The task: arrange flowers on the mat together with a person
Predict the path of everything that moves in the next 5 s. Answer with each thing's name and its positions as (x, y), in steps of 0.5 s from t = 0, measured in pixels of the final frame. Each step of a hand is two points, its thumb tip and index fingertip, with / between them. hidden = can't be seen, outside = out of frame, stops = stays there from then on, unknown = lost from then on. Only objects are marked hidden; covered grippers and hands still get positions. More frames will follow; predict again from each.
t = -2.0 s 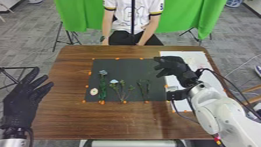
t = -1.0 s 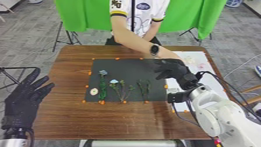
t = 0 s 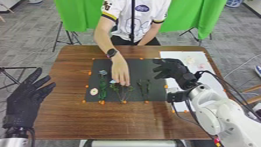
pink flower: (201, 66) (201, 66) hidden hidden (201, 66) (201, 66) (201, 66) hidden hidden (184, 66) (167, 71)
left robot hand: (55, 84)/(50, 77) (55, 84)/(51, 77) (54, 82)/(49, 75) (52, 81)/(47, 74) (52, 79)/(46, 72) (52, 77)/(47, 70) stops
right robot hand: (155, 78)/(153, 70) (155, 77)/(153, 69) (170, 72)/(168, 64) (187, 68)/(183, 59) (202, 66)/(193, 57) (203, 66)/(198, 62) (201, 68)/(198, 66) (198, 69)/(194, 68) (197, 68)/(194, 67) (186, 67)/(183, 65) (168, 72)/(165, 70)
human hand with wristwatch on the left: (124, 81)/(128, 85) (114, 23)/(111, 27) (110, 37)/(107, 40) (108, 46)/(105, 48) stops

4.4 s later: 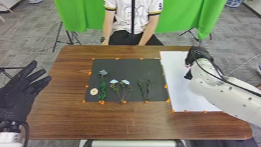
pink flower: (188, 65) (170, 70) (152, 76) (141, 79) (141, 78) (141, 78) (142, 78) (142, 78) (142, 78) (142, 78) hidden
large white flower: hidden hidden hidden (190, 60) (190, 60) (190, 60) (190, 60) (190, 60) (190, 60) hidden (154, 86)
left robot hand: (51, 78)/(45, 71) (52, 77)/(47, 70) (54, 77)/(48, 69) (55, 76)/(50, 69) (55, 77)/(50, 70) (54, 79)/(49, 72) (55, 81)/(49, 74) (56, 82)/(51, 75) (58, 84)/(53, 77) stops
right robot hand: (190, 66)/(186, 64) (172, 71)/(168, 69) (154, 76)/(151, 74) (144, 79)/(139, 77) (144, 78)/(139, 75) (146, 72)/(143, 67) (149, 70)/(147, 63) (154, 72)/(153, 65) (158, 74)/(158, 67) stops
human hand with wristwatch on the left: (108, 46)/(105, 48) (108, 46)/(105, 48) (108, 46)/(105, 48) (108, 46)/(105, 48) (108, 46)/(105, 48) (108, 46)/(105, 48) (119, 48)/(117, 50) (147, 53)/(148, 54) (175, 59)/(179, 58) (169, 69)/(171, 71) (155, 81)/(157, 85)

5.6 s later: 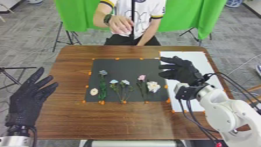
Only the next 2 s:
human hand with wristwatch on the left: (133, 23)/(131, 29) (109, 34)/(106, 37) (107, 46)/(104, 48) stops

